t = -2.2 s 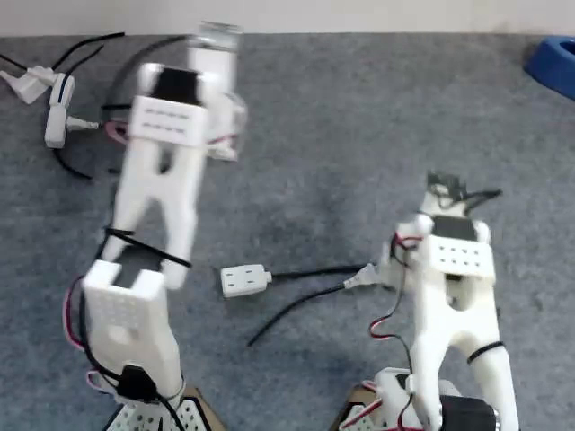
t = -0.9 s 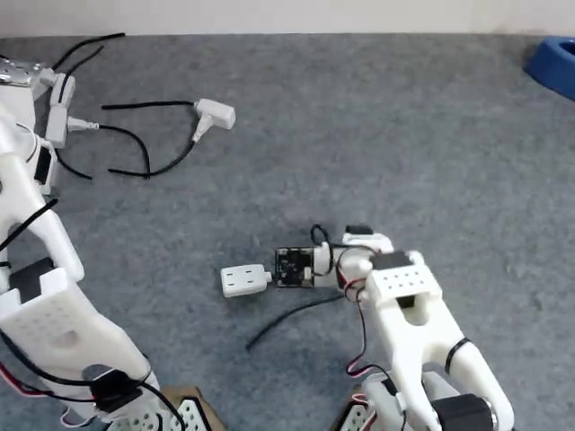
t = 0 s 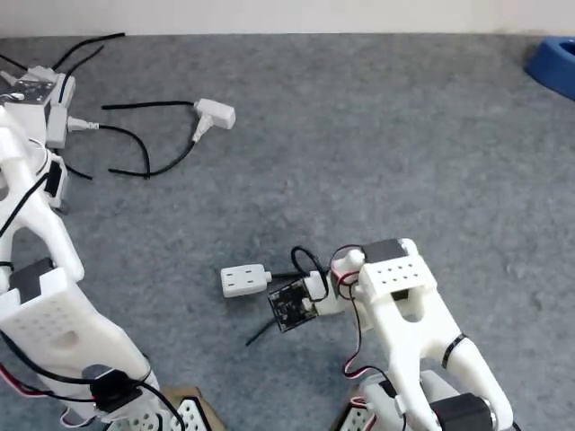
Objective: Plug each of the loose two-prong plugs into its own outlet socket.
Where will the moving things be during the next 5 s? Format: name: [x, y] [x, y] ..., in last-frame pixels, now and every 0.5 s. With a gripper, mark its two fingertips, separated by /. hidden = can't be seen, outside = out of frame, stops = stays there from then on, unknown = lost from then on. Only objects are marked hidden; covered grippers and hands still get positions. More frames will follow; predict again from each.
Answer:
white two-prong plug with black cord: [349, 284] [349, 284] [347, 287] [345, 294] [341, 304] [339, 307] [338, 310] [338, 313] [338, 316] hidden hidden
left gripper: [65, 211]/[27, 201] [54, 215]/[16, 207] [50, 218]/[13, 210] [48, 219]/[11, 212] [51, 222]/[14, 214] [59, 228]/[21, 218] [60, 228]/[21, 218] [60, 228]/[21, 218] [57, 228]/[18, 218] [108, 187]/[70, 172] [155, 217]/[114, 194]
right gripper: [367, 302]/[354, 271] [364, 296]/[355, 269] [363, 295]/[357, 274] [361, 300]/[358, 284] [358, 310]/[357, 297] [355, 314]/[355, 302] [354, 318]/[354, 306] [353, 322]/[354, 310] [353, 324]/[354, 312] [352, 180]/[365, 180] [317, 181]/[330, 182]

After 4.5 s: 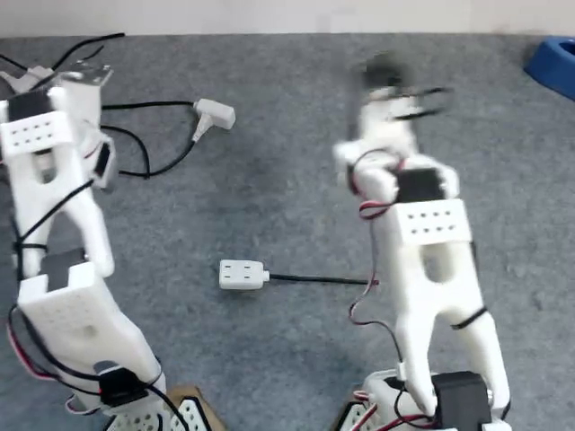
white two-prong plug with black cord: hidden hidden hidden [269, 182] [258, 212] [263, 222] [266, 215] [269, 208] [270, 217] [271, 225] [267, 234]
left gripper: [108, 187]/[70, 172] [155, 217]/[114, 194] [203, 247]/[158, 217] [251, 260]/[181, 224] [259, 242]/[182, 207] [250, 240]/[173, 207] [254, 241]/[177, 208] [259, 242]/[181, 208] [246, 236]/[168, 205] [234, 230]/[154, 201] [212, 221]/[129, 200]
right gripper: [352, 180]/[365, 180] [317, 181]/[330, 182] [282, 182]/[295, 184] [259, 198]/[272, 199] [251, 226]/[264, 226] [256, 237]/[270, 237] [258, 230]/[272, 230] [261, 223]/[274, 223] [262, 230]/[276, 230] [264, 238]/[277, 238] [260, 246]/[273, 246]

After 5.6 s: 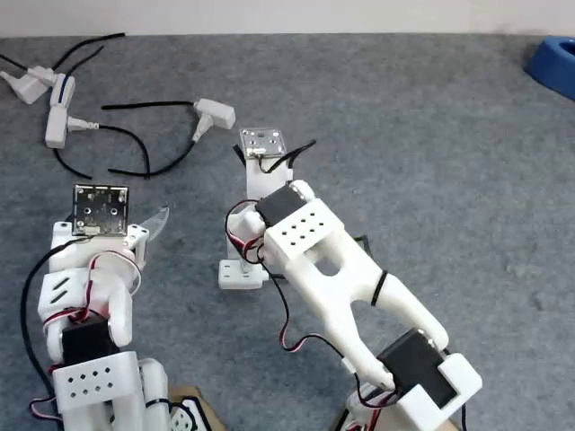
white outlet socket with black cord: [253, 276] [259, 281] [259, 282] [259, 283] [259, 284] [258, 285] [255, 287] [254, 290] [255, 299] [259, 303] [273, 309]
white two-prong plug with black cord: [253, 246] [256, 254] [256, 254] [255, 257] [253, 259] [250, 261] [244, 264] [241, 269] [242, 276] [244, 278] [255, 279]
left gripper: [167, 206]/[79, 204] [167, 206]/[79, 204] [167, 203]/[78, 202] [167, 202]/[78, 201] [154, 185]/[59, 190] [120, 164]/[22, 172] [107, 160]/[8, 170] [105, 157]/[3, 167] stops
right gripper: [244, 257]/[258, 258] [248, 264]/[262, 264] [248, 265]/[262, 266] [248, 268]/[261, 268] [247, 272]/[261, 270] [246, 274]/[259, 271] [241, 277]/[255, 273] [239, 282]/[253, 278] [240, 290]/[254, 284] [243, 292]/[256, 286] [255, 294]/[268, 287]

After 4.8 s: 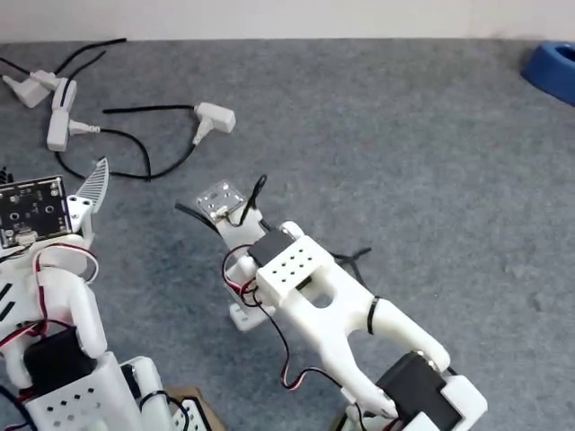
white outlet socket with black cord: [262, 306] [288, 313] [307, 319] [311, 249] [309, 252] [329, 260] [346, 248] [332, 280] [331, 284] [330, 273] [329, 265]
white two-prong plug with black cord: [247, 279] [267, 279] [277, 294] [289, 219] [302, 202] [326, 204] [349, 194] [341, 191] [326, 260] [325, 237] [327, 215]
left gripper: [105, 157]/[4, 167] [106, 158]/[4, 167] [104, 158]/[2, 168] [108, 164]/[9, 173] [113, 172]/[17, 180] [121, 173]/[26, 178] [134, 177]/[34, 183] [153, 194]/[53, 195] [169, 212]/[75, 203] [191, 234]/[106, 212] [222, 271]/[146, 235]
right gripper: [247, 294]/[260, 287] [267, 294]/[279, 287] [278, 307]/[291, 301] [285, 234]/[299, 231] [296, 221]/[311, 219] [321, 223]/[339, 222] [345, 211]/[362, 209] [337, 207]/[354, 203] [327, 278]/[341, 272] [324, 256]/[340, 252] [323, 237]/[341, 234]

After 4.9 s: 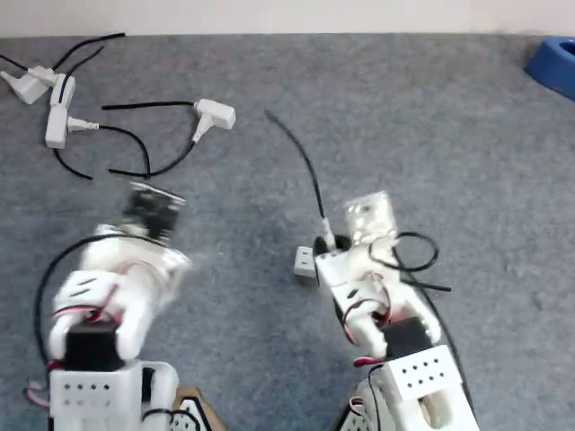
white two-prong plug with black cord: [323, 218] [314, 242] [282, 298] [283, 299] [286, 296] [289, 289] [295, 246] [306, 172] [310, 191] [289, 190] [280, 199]
left gripper: [208, 251]/[130, 220] [226, 266]/[155, 231] [199, 207]/[135, 184] [110, 214]/[45, 203] [76, 215]/[11, 214] [75, 215]/[9, 214] [88, 207]/[18, 203] [228, 215]/[148, 180] [260, 235]/[183, 186] [276, 240]/[198, 187] [286, 248]/[212, 195]
right gripper: [321, 239]/[339, 236] [313, 262]/[329, 257] [287, 315]/[299, 305] [288, 316]/[300, 306] [291, 312]/[303, 303] [292, 307]/[304, 298] [295, 264]/[308, 257] [299, 190]/[314, 190] [300, 207]/[315, 209] [276, 208]/[291, 213] [266, 214]/[281, 220]

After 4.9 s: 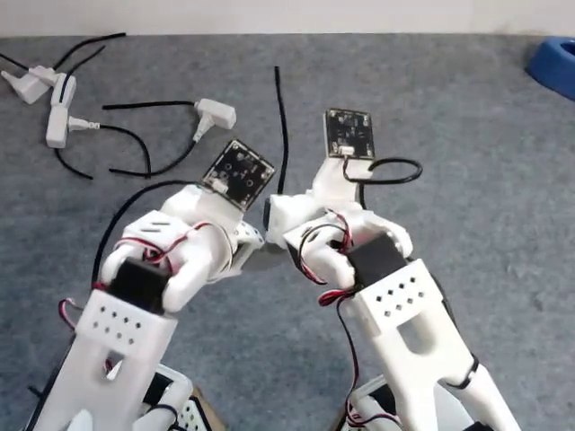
left gripper: [289, 251]/[216, 198] [275, 235]/[198, 184] [257, 214]/[175, 174] [204, 196]/[118, 175] [163, 200]/[73, 188] [148, 207]/[58, 198] [147, 207]/[57, 198] [141, 207]/[49, 201] [141, 207]/[49, 201] [132, 204]/[40, 201] [126, 202]/[34, 201]
right gripper: [266, 215]/[281, 219] [271, 216]/[284, 223] [290, 230]/[303, 231] [319, 244]/[329, 235] [330, 252]/[338, 240] [334, 256]/[341, 244] [326, 259]/[333, 246] [323, 259]/[329, 246] [328, 259]/[334, 246] [323, 262]/[330, 250] [320, 266]/[326, 253]

